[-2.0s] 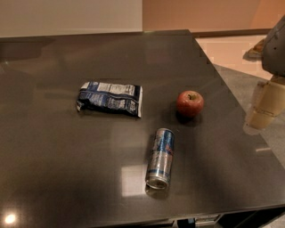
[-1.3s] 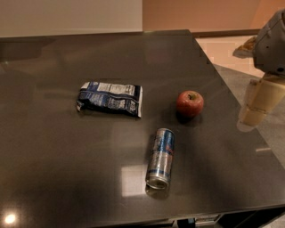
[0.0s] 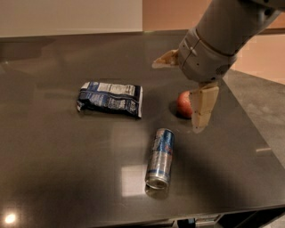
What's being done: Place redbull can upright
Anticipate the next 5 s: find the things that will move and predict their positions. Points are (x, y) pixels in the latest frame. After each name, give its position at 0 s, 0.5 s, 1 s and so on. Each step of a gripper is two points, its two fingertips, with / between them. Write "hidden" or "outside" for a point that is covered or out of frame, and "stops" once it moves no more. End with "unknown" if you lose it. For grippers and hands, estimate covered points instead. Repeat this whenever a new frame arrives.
blue and silver Red Bull can: (160, 159) (160, 159) (160, 159) (160, 159) (160, 159) (160, 159) (160, 159) (159, 158) (154, 147) (148, 132) (146, 127)
robot gripper: (153, 66)/(196, 132) (139, 82)/(196, 138) (132, 100)/(198, 145) (126, 119)/(199, 153) (123, 131)/(200, 156) (124, 139)/(198, 156) (129, 143)/(192, 155) (142, 147)/(178, 154) (142, 138)/(169, 143) (135, 123)/(162, 127) (133, 118)/(161, 122)

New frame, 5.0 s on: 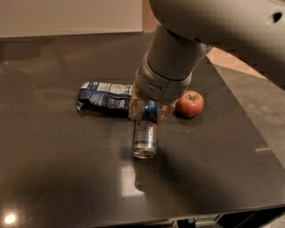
blue and silver Red Bull can: (146, 127) (146, 126) (140, 121) (130, 116) (119, 114) (112, 113) (107, 112) (106, 114) (105, 117) (105, 120) (106, 123)
robot gripper: (133, 118)/(161, 122) (132, 118)/(160, 120) (125, 114)/(153, 112) (114, 110)/(140, 105) (104, 110)/(126, 101) (95, 111)/(114, 98) (89, 112)/(107, 97) (89, 116)/(105, 99) (89, 120)/(104, 101) (92, 124)/(106, 101) (94, 127)/(108, 102)

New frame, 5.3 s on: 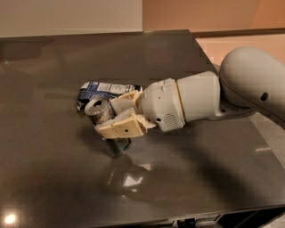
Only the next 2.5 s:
blue and silver Red Bull can: (107, 126) (110, 129) (113, 132) (113, 139) (114, 143) (115, 146)
robot gripper: (96, 130)/(110, 103) (100, 133)/(113, 107) (104, 136)/(117, 111) (105, 145)/(117, 117) (108, 159)/(116, 115) (110, 170)/(115, 111)

